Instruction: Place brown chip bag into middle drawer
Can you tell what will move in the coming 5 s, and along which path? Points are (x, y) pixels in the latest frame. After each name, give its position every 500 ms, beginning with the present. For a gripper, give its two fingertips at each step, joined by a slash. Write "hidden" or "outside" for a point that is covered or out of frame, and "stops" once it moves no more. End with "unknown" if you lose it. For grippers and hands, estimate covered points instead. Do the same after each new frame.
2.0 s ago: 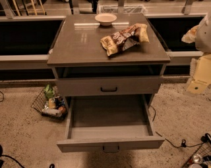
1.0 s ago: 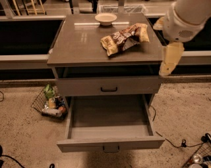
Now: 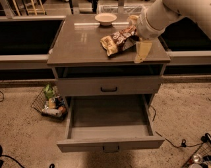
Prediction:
brown chip bag: (125, 39) (125, 39) (125, 39) (125, 39) (125, 39) (125, 39) (125, 39) (126, 38) (129, 39) (133, 39) (132, 41)
robot gripper: (128, 20)/(136, 62) (123, 20)/(132, 60) (121, 20)/(130, 58) (119, 19)/(127, 56) (118, 19)/(124, 55) (117, 22)/(122, 55) (115, 26)/(120, 54) (115, 32)/(118, 47) (118, 32)/(120, 44) (121, 33)/(122, 42) (120, 33)/(121, 43)

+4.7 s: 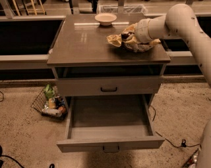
brown chip bag: (134, 40) (130, 41) (126, 49) (120, 59) (113, 72) (118, 81) (131, 106) (136, 113) (138, 115) (140, 115) (137, 110)
robot gripper: (122, 33)/(123, 42) (119, 34)/(120, 43) (116, 40)/(118, 51) (112, 52)/(116, 63) (108, 69)/(112, 79) (112, 76)/(115, 86) (122, 93)/(123, 103) (127, 102)/(128, 112) (130, 105)/(132, 113) (132, 105)/(134, 113) (131, 100)/(132, 107)

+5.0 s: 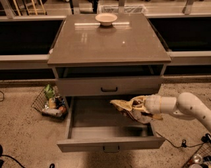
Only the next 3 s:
brown chip bag: (137, 110) (131, 107) (129, 108) (127, 111) (126, 113) (125, 116) (124, 119)
robot gripper: (131, 100)/(132, 107) (127, 98)/(127, 105) (124, 100)/(124, 107) (120, 104)/(121, 110) (120, 105)/(119, 113) (120, 105)/(118, 115) (120, 106)/(117, 117)

